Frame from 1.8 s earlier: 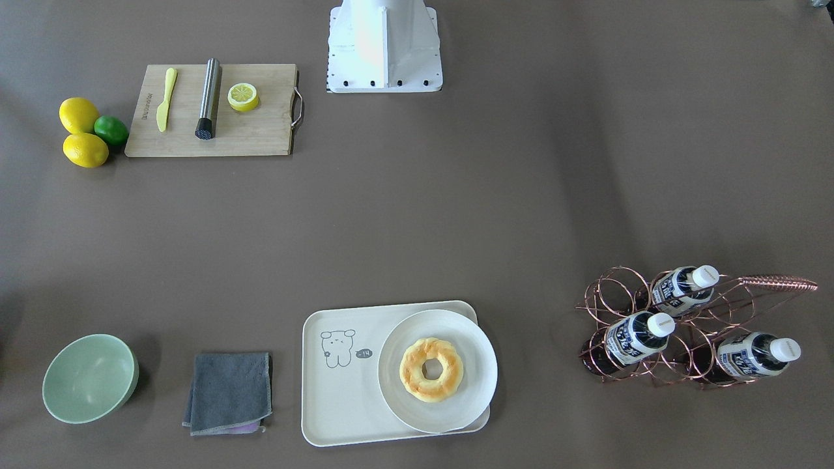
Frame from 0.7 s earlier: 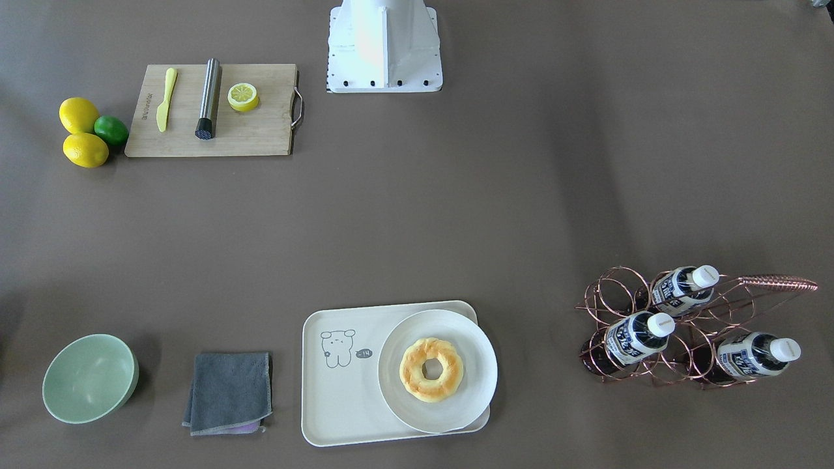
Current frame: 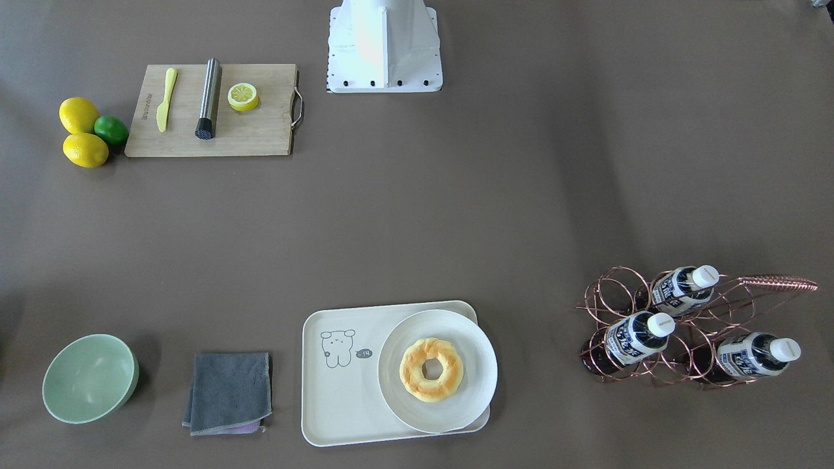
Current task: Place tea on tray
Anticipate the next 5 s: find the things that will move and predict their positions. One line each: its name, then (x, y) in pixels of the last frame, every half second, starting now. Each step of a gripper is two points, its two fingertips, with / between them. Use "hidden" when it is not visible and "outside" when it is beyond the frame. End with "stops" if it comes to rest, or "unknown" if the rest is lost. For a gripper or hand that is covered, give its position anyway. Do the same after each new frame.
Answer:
robot's left gripper: outside outside outside outside outside outside/(786, 169) (768, 219)/(710, 211) (734, 254)/(676, 248) (718, 280)/(663, 273) (724, 280)/(674, 274) (723, 279)/(689, 275)

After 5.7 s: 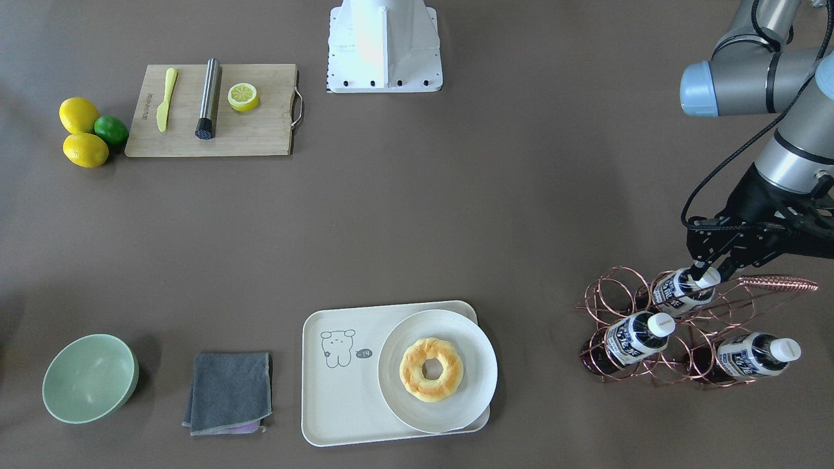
tea bottle with white cap: (674, 292) (710, 265) (745, 237) (649, 209) (537, 180) (424, 151) (405, 156) (400, 158) stops
robot's left gripper: (717, 279)/(696, 277) (768, 259)/(747, 256) (826, 202)/(802, 198) (741, 136)/(718, 132) (562, 116)/(541, 116) (448, 113)/(427, 114) (411, 123)/(392, 126) (402, 125)/(383, 127) (401, 128)/(382, 130) (408, 128)/(378, 132) (431, 121)/(379, 126)
robot's right gripper: outside outside outside outside outside outside (2, 182)/outside (19, 178)/outside (21, 174)/outside (32, 164)/outside (89, 144)/(43, 160)

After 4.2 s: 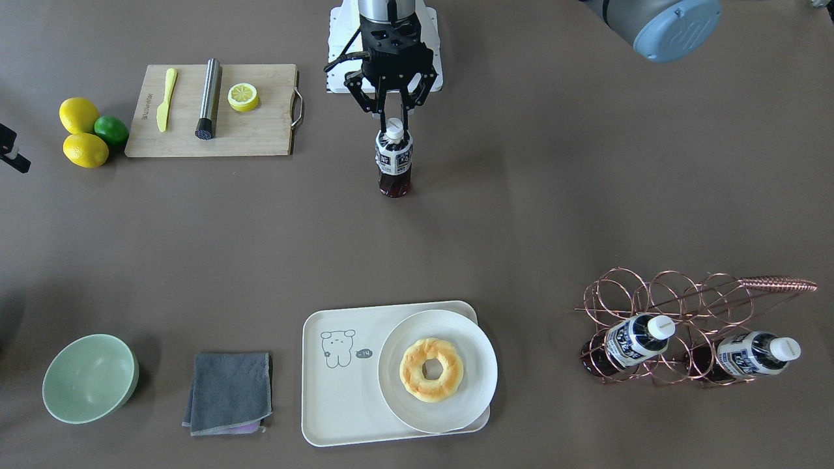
tea bottle with white cap: (395, 160) (395, 160) (395, 160) (395, 160) (395, 160) (395, 160) (395, 160) (396, 159) (396, 159) (394, 164) (373, 234)
robot's left gripper: (401, 129)/(383, 131) (412, 125)/(375, 130) (460, 125)/(406, 127) (548, 155)/(494, 153) (652, 183)/(596, 177) (689, 187)/(633, 182) (695, 186)/(639, 181) (698, 183)/(641, 178) (707, 176)/(651, 172) (789, 154)/(731, 150) outside/(804, 115)
robot's right gripper: (24, 170)/outside (46, 154)/outside (145, 137)/(100, 152) (303, 112)/(250, 120) (404, 104)/(348, 106) (413, 123)/(363, 124) (412, 126)/(368, 128) (405, 128)/(379, 129) (403, 129)/(384, 130) (379, 154)/(359, 156) (353, 222)/(330, 224)

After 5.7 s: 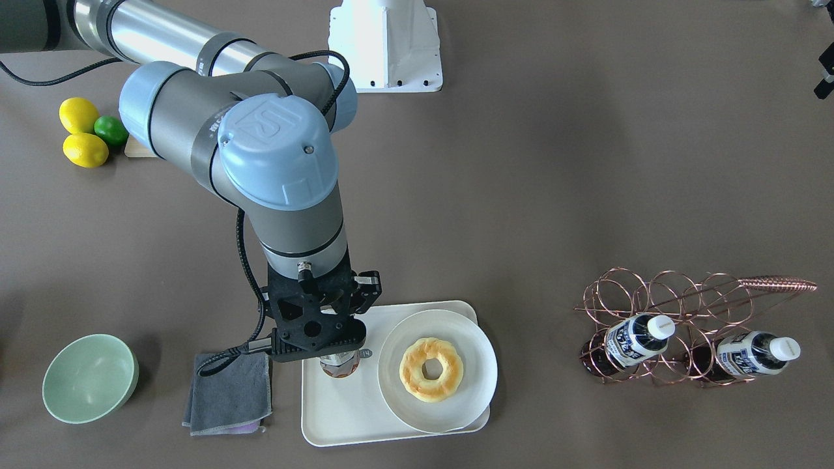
robot's left gripper: outside/(820, 94) outside/(820, 88) outside/(820, 87) outside/(821, 88) outside/(823, 95) outside outside outside outside outside outside
robot's right gripper: (343, 323)/(319, 327) (335, 339)/(311, 343) (336, 338)/(313, 342) (336, 338)/(310, 342) (344, 333)/(276, 346) (189, 311)/(115, 328) outside outside outside outside outside

